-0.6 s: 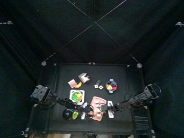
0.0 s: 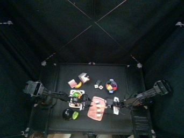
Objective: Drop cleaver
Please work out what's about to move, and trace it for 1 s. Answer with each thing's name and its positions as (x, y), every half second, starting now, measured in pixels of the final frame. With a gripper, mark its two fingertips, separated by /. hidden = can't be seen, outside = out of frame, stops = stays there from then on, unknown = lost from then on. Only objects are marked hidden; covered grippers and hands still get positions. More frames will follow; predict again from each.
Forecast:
toy cleaver: (103, 106) (108, 100) (109, 99)
robot's left gripper: (92, 101)/(92, 108) (88, 91)/(88, 97) (83, 89)/(83, 96)
robot's right gripper: (109, 109)/(109, 107) (112, 103)/(113, 101) (112, 101)/(114, 99)

